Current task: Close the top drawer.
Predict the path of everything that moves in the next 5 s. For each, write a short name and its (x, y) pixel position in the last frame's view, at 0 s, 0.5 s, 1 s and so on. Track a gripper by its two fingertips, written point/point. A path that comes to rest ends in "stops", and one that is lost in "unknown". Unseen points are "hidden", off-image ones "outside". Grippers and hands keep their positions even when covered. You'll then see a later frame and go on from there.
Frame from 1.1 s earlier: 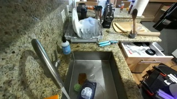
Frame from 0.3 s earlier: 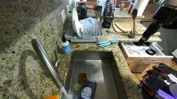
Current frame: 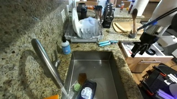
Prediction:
wooden drawer with metal handle: (145, 53) (145, 53) (145, 53) (145, 53) (145, 53) (144, 51) (142, 49) (139, 47) (137, 45) (137, 45) (136, 45)
gripper: (140, 53)/(132, 56) (140, 62)/(131, 63) (151, 55)/(141, 56) (152, 59)/(141, 60) (152, 60)/(141, 61) (152, 61)/(141, 62) (145, 56)/(136, 56) (142, 45)/(133, 46) (140, 43)/(131, 44) (139, 45)/(131, 47) (137, 48)/(130, 49)

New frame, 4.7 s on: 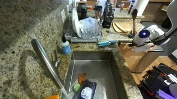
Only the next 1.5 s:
gripper: (139, 45)/(131, 47) (136, 47)/(128, 48) (133, 47)/(125, 47) (133, 46)/(126, 47)

